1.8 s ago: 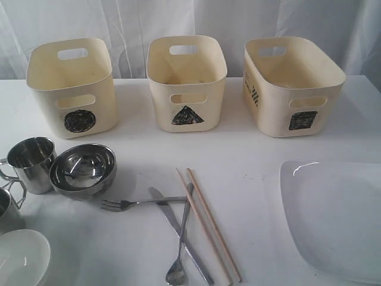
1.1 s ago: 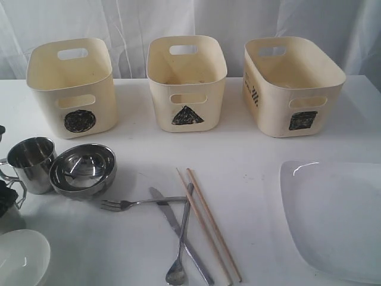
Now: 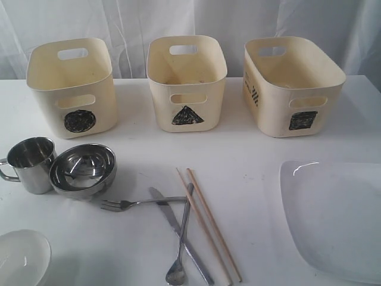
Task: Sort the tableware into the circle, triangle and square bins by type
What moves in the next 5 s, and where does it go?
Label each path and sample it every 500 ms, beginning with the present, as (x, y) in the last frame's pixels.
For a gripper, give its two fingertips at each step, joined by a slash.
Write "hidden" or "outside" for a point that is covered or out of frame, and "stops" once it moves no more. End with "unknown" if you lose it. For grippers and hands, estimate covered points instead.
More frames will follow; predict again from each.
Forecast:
steel mug with wire handle: hidden hidden hidden (64, 49) (73, 71) (80, 80) stops
steel mug: (33, 165) (33, 165) (33, 165) (33, 165) (33, 165) (33, 165) (33, 165) (32, 165) (23, 156) hidden (62, 36)
robot's left gripper: outside outside (15, 8)/(21, 9) (37, 24)/(42, 25) (39, 65)/(64, 65) (3, 36)/(33, 36) outside (5, 140)/(32, 148) (19, 151)/(25, 153) outside outside

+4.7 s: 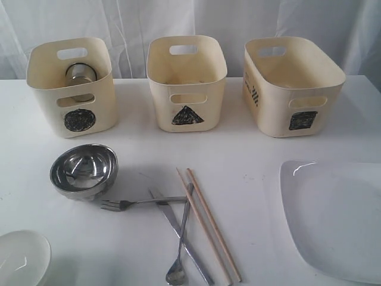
steel mug: hidden (62, 36) (67, 52) (70, 88) (74, 100) (76, 104) (76, 104) hidden hidden (76, 104) (76, 104)
steel bowl: (84, 172) (84, 172) (84, 172) (84, 172) (84, 172) (84, 172) (84, 172) (74, 135) (51, 72) (32, 21) (48, 43)
robot's left gripper: outside (42, 19)/(48, 20) (29, 29)/(61, 35) (19, 20)/(38, 23) (5, 23)/(7, 23) (30, 147)/(57, 145) (50, 160)/(79, 155) (62, 163)/(66, 162) outside (35, 21)/(39, 23) (45, 44)/(49, 45)

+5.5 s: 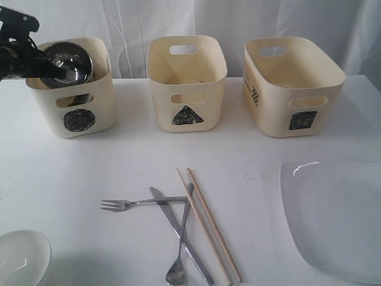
steel bowl: (64, 65) (60, 70) (60, 71) (60, 71) (60, 71) (60, 71) (60, 71) (60, 71) (60, 71) (60, 71) (60, 76)
small white bowl: (18, 261) (18, 261) (18, 261) (18, 261) (18, 261) (18, 261) (22, 242) (31, 196) (4, 15) (61, 26) (59, 64)
robot's left gripper: (37, 55)/(49, 57) (4, 6)/(34, 6) outside outside (2, 186)/(4, 187) outside/(14, 246) (0, 237)/(24, 255) (16, 203)/(20, 206) outside (35, 10)/(39, 11) (29, 25)/(57, 27)

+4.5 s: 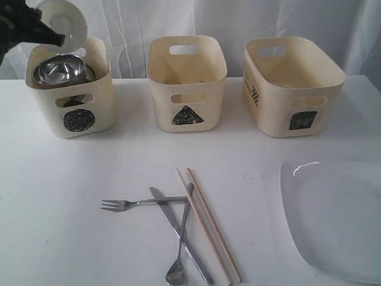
small white bowl: (61, 26) (59, 64) stops
robot's left gripper: (35, 10)/(39, 11) (29, 25)/(57, 27) outside/(1, 58) outside outside outside outside stops

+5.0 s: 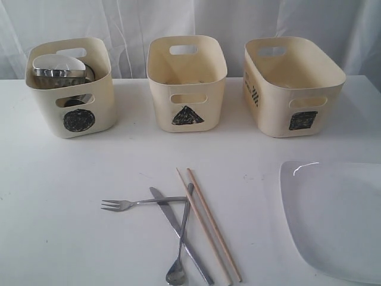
wooden chopstick: (214, 225) (214, 225) (214, 225) (214, 225) (214, 225) (214, 222) (213, 192) (209, 125) (206, 58) (196, 37) (185, 64)
wooden chopstick: (204, 226) (204, 226) (204, 226) (204, 226) (204, 226) (204, 226) (206, 223) (214, 217) (221, 212) (225, 208) (225, 208)
steel fork: (142, 203) (142, 203) (142, 203) (142, 203) (142, 203) (142, 203) (140, 202) (137, 202) (134, 202) stops
robot's right gripper: outside (332, 221)/(332, 221) (205, 235)/(205, 235) (197, 209)/(197, 209) (200, 215)/(201, 215) (200, 243)/(215, 230) (195, 230)/(205, 222) (184, 185)/(187, 182) outside (184, 15)/(198, 13) (185, 34)/(205, 26)

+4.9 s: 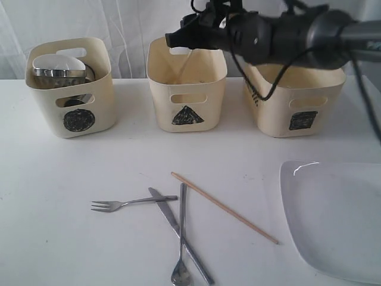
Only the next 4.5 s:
wooden chopstick: (225, 208) (225, 208) (225, 208) (225, 208) (225, 208) (225, 208) (224, 210) (223, 212) (208, 164) (184, 82)
long steel spoon: (182, 241) (182, 241) (182, 241) (182, 241) (182, 241) (182, 241) (182, 241) (182, 241) (180, 245) (177, 253)
robot's right gripper: (179, 27)/(201, 21) (243, 103)/(243, 103) (255, 262)/(255, 262) (252, 265)/(257, 261) (241, 216)/(260, 195) (211, 193)/(229, 176) (209, 217)/(224, 197) (215, 233)/(227, 208) (220, 223)/(222, 220) (186, 125)/(189, 123)

